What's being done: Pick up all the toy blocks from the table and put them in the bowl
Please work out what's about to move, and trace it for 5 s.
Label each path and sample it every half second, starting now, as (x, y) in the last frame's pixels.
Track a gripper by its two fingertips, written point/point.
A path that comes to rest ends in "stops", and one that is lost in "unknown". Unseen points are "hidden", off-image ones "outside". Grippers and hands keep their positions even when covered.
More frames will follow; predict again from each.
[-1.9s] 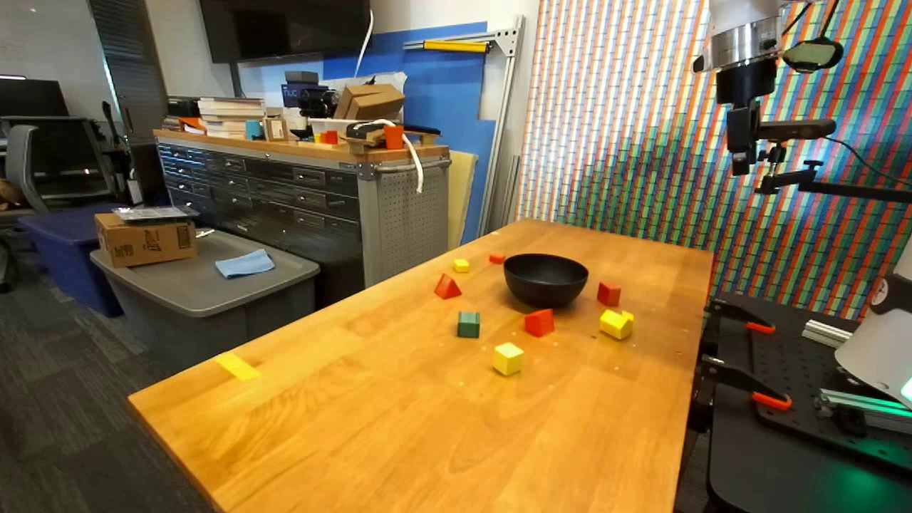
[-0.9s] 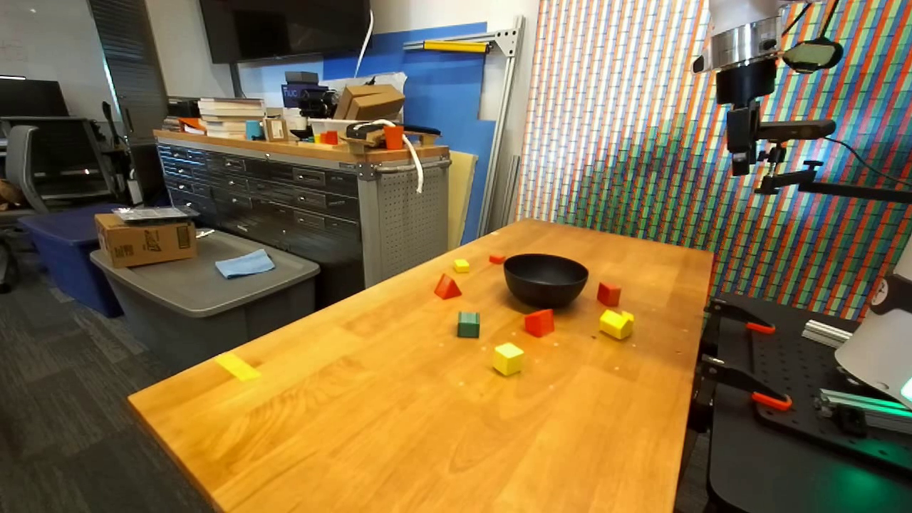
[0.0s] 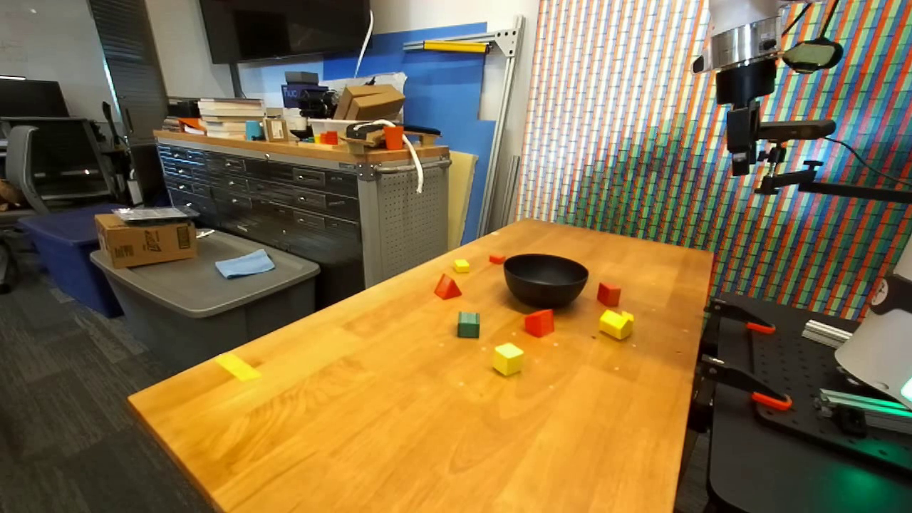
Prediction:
gripper: (748, 163)/(741, 174) (748, 163)/(741, 174) (748, 163)/(741, 174) (737, 165)/(726, 172) (682, 181)/(650, 173) (664, 185)/(631, 178) (627, 234)/(593, 236) (639, 295)/(604, 301) (635, 296)/(601, 302) (638, 309)/(604, 317) (631, 315)/(597, 320)

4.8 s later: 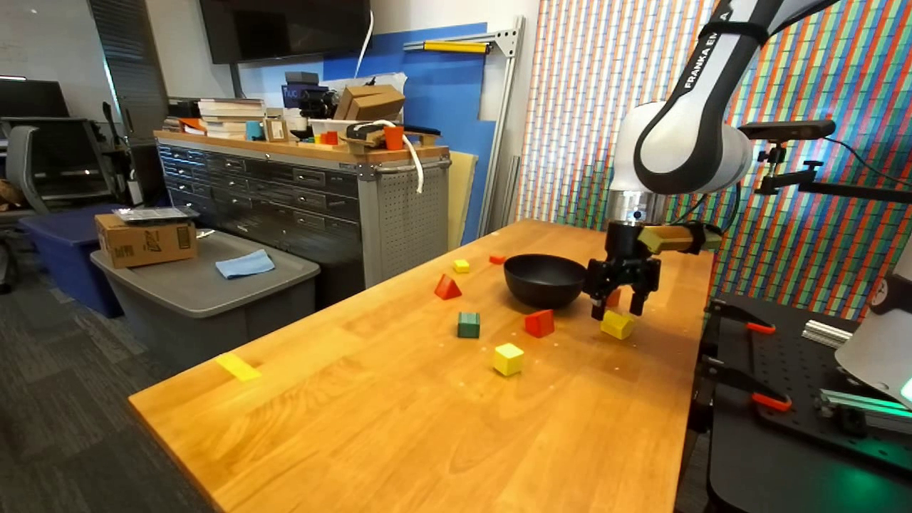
yellow block: (617, 325) (617, 325) (618, 321) (601, 288) (583, 256) (566, 226) (553, 245) (539, 263) (527, 279) stops
gripper: (633, 314)/(599, 319) (635, 321)/(600, 325) (629, 332)/(607, 336) (612, 308)/(592, 313) (589, 262)/(569, 265) (574, 234)/(553, 237) (563, 248)/(540, 250) (558, 262)/(534, 265) (573, 262)/(535, 268) (624, 235)/(587, 247) (643, 237)/(603, 246)

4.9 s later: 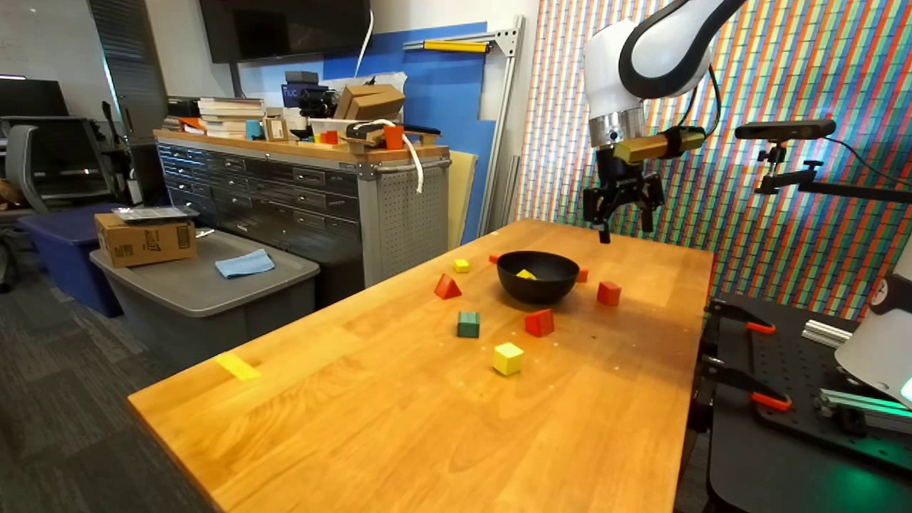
red block: (608, 295) (608, 295) (608, 295) (608, 295) (611, 294) (627, 287) (616, 237) (580, 227) (538, 241) (516, 276) (519, 279)
gripper: (646, 232)/(607, 243) (626, 263)/(585, 265) (625, 276)/(594, 275) (635, 287)/(598, 286) (625, 293)/(600, 293) (630, 291)/(616, 292) (626, 232)/(614, 235) (579, 209)/(567, 211) (543, 238)/(531, 240) (540, 241)/(514, 244) (570, 224)/(537, 234)

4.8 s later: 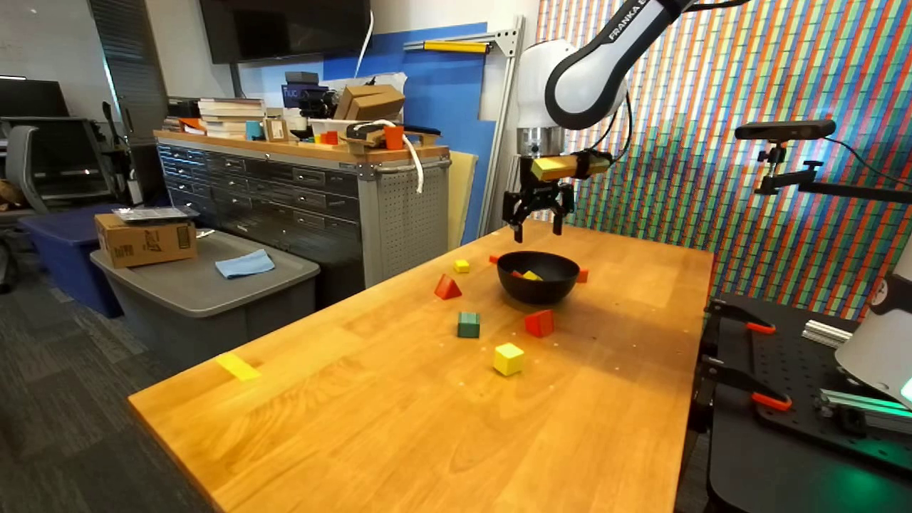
red triangular block: (539, 323) (539, 323) (539, 323) (539, 323) (539, 323) (539, 323) (541, 323) (540, 322) (536, 283) (536, 245) (534, 252)
gripper: (556, 234)/(521, 241) (600, 212)/(575, 225) (602, 218)/(577, 231) (565, 242)/(539, 258) (550, 281)/(522, 301) (554, 301)/(522, 318) (561, 311)/(527, 327) (554, 328)/(536, 337) (547, 299)/(531, 307) (546, 242)/(527, 246) (549, 252)/(530, 258)

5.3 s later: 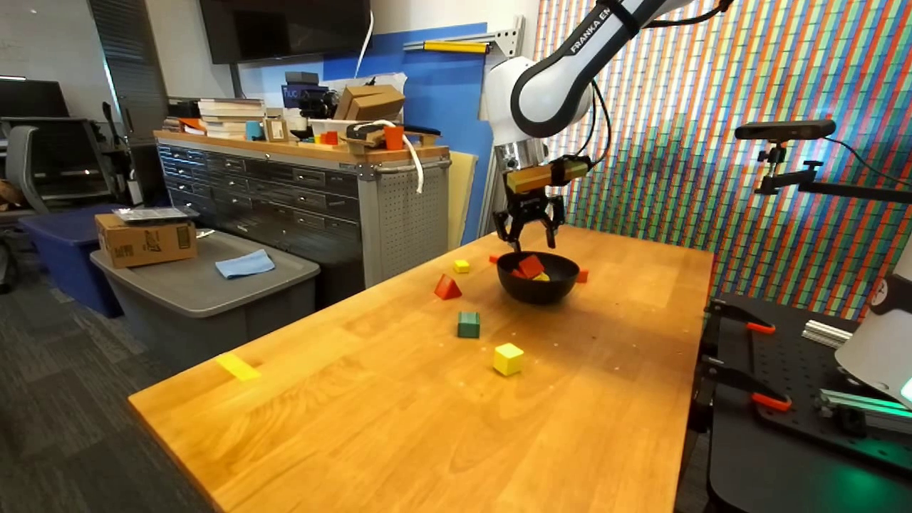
red triangular block: (447, 288) (447, 288) (447, 288) (447, 288) (447, 288) (447, 288) (447, 288) (447, 287) (446, 277) (444, 267) (460, 263)
gripper: (551, 248)/(522, 257) (551, 203)/(517, 218) (539, 193)/(509, 207) (510, 193)/(480, 206) (462, 222)/(433, 234) (451, 263)/(422, 277) (457, 267)/(424, 277) (465, 278)/(428, 288) (472, 284)/(441, 293) (459, 285)/(439, 289) (461, 240)/(441, 242)

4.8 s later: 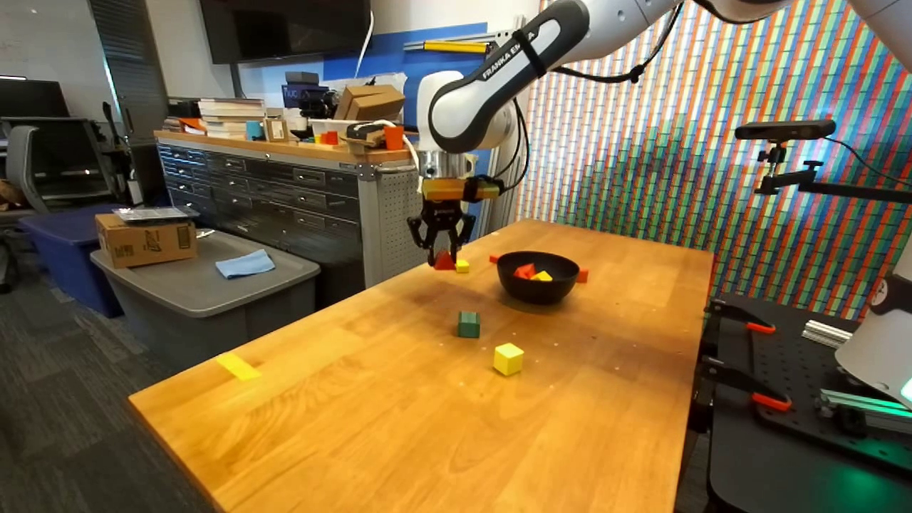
red triangular block: (443, 261) (486, 267) (529, 274) (557, 278) (557, 278) (557, 278) (557, 278) (557, 278) hidden hidden (557, 278)
yellow cube: (507, 359) (507, 359) (507, 359) (507, 359) (507, 359) (507, 359) (507, 359) (507, 359) (507, 359) (511, 333) (514, 307)
gripper: (453, 264)/(434, 266) (502, 218)/(482, 223) (558, 239)/(539, 245) (564, 235)/(530, 247) (578, 190)/(551, 207) (551, 176)/(535, 196) (552, 200)/(535, 219) (543, 295)/(518, 317) (530, 343)/(497, 371) (513, 355)/(490, 370) (514, 336)/(500, 344)

